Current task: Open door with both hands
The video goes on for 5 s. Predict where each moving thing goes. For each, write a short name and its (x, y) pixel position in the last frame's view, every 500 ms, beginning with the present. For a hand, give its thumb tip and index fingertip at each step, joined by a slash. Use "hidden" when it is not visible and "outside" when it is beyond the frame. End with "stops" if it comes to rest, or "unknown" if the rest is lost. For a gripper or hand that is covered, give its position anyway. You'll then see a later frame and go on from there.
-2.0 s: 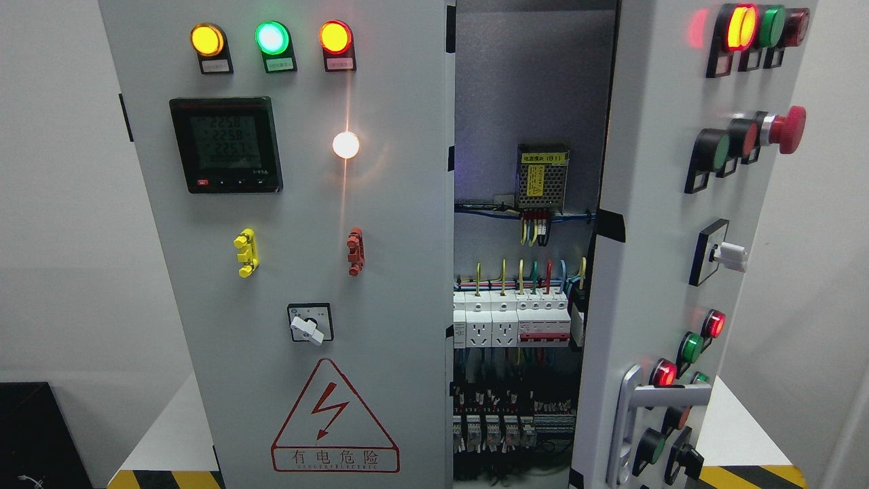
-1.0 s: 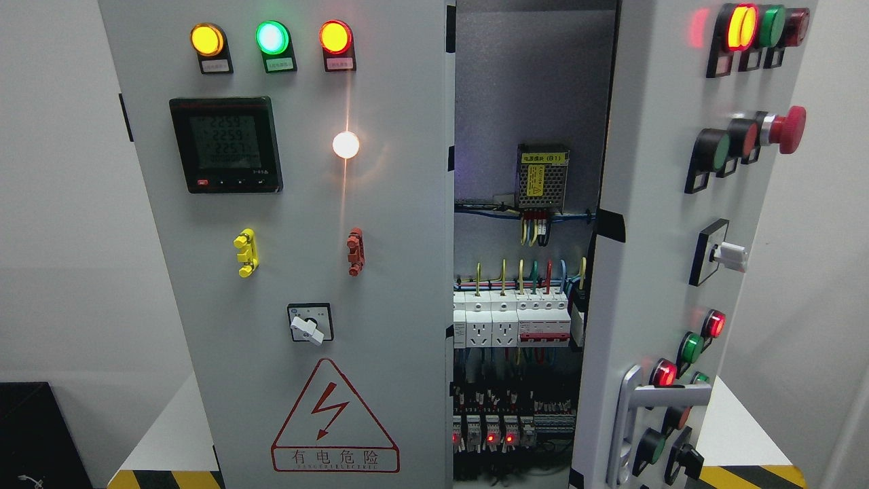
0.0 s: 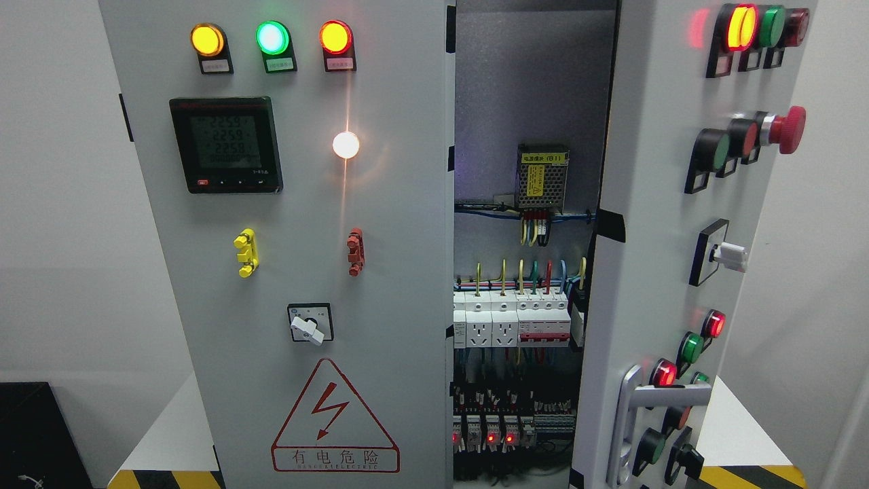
left hand: outside outside outside outside outside (294, 472)/(409, 435) (299, 386)/(414, 350) (320, 313)/(447, 300) (375, 264)/(499, 274) (430, 228)/(551, 254) (469, 218)/(582, 251)

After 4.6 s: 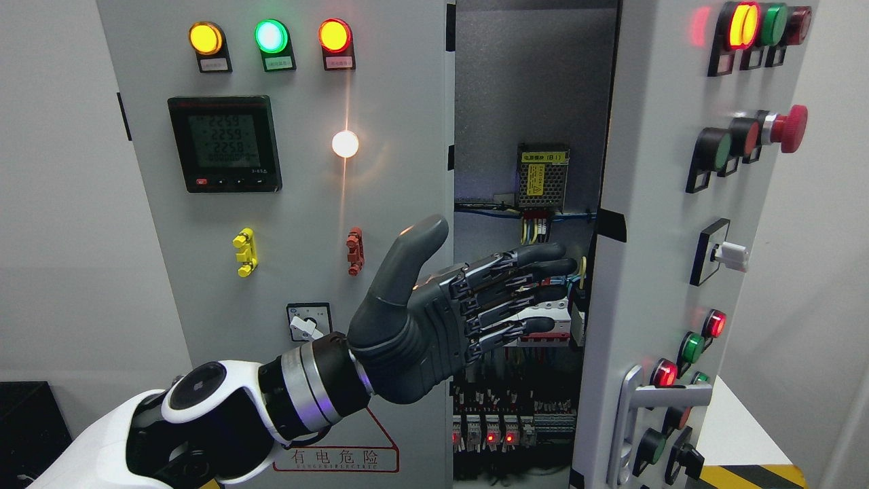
grey cabinet door with handle and push buttons: (683, 242) (687, 242) (690, 242) (701, 242) (721, 243) (757, 244) (791, 247) (806, 250) stops
left hand: (441, 220)/(562, 250) (477, 217)/(588, 251) (512, 215)/(613, 253) (544, 215)/(641, 256) (577, 224)/(684, 264) (620, 240)/(731, 285) (673, 253)/(792, 304) (757, 259)/(868, 314) (824, 264)/(868, 316) (862, 276)/(868, 331) (868, 290)/(868, 347)

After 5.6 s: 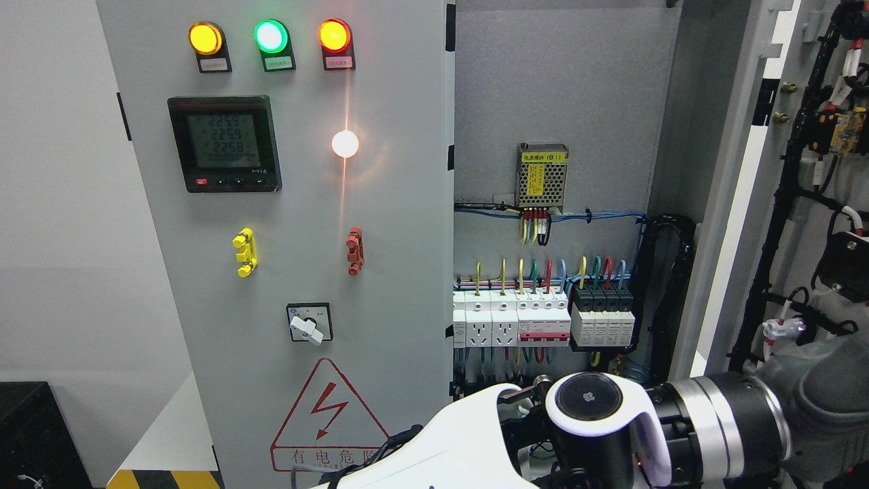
left hand: (868, 306)/(868, 361) (868, 297)/(868, 352) (868, 264)/(868, 322) (698, 305)/(811, 348) (546, 362)/(644, 395) outside outside outside outside outside outside

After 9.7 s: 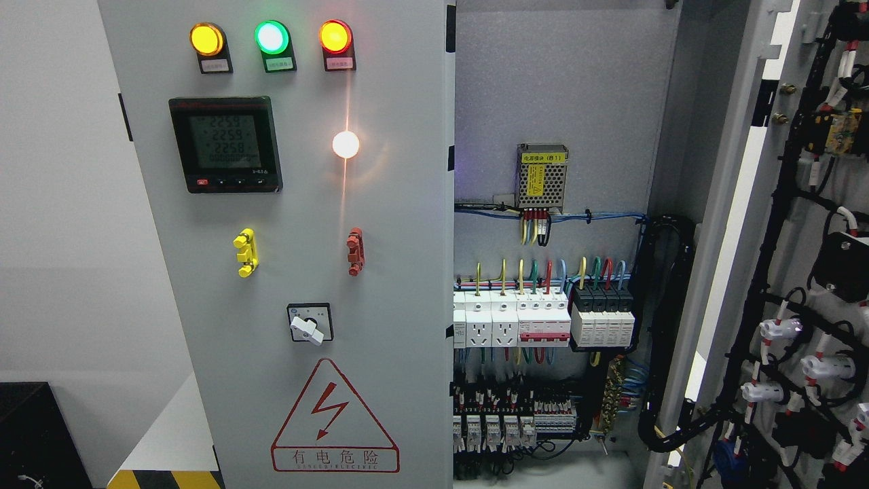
right hand: outside outside (563, 406)/(536, 359) (555, 379)/(527, 338) (536, 338)/(509, 305) (518, 315)/(490, 286) (507, 295)/(479, 270) (510, 284)/(481, 265) (515, 280)/(482, 262) (516, 279)/(479, 261) (513, 280)/(472, 262)

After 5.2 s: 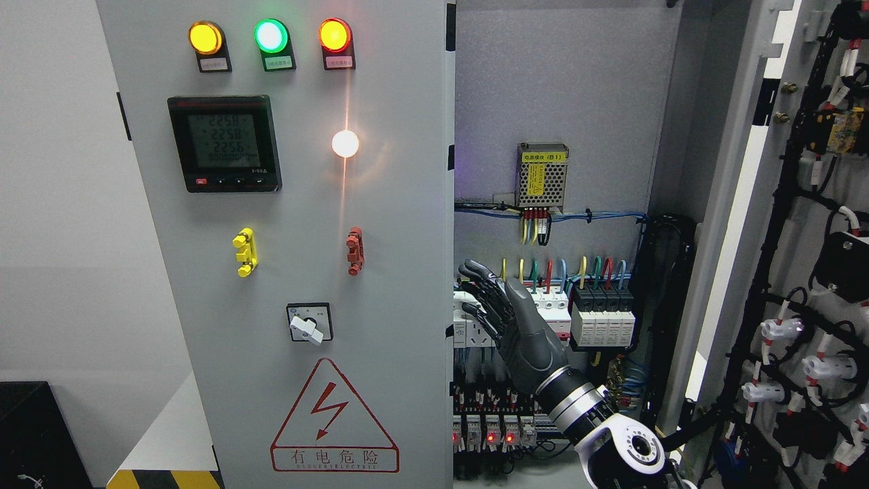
right hand: (511, 281)/(467, 262) (508, 277)/(461, 258) (508, 273)/(460, 258) (514, 266)/(462, 253) (513, 264)/(458, 252) (512, 262)/(453, 249) (511, 262)/(449, 249) (508, 263)/(448, 250) stops

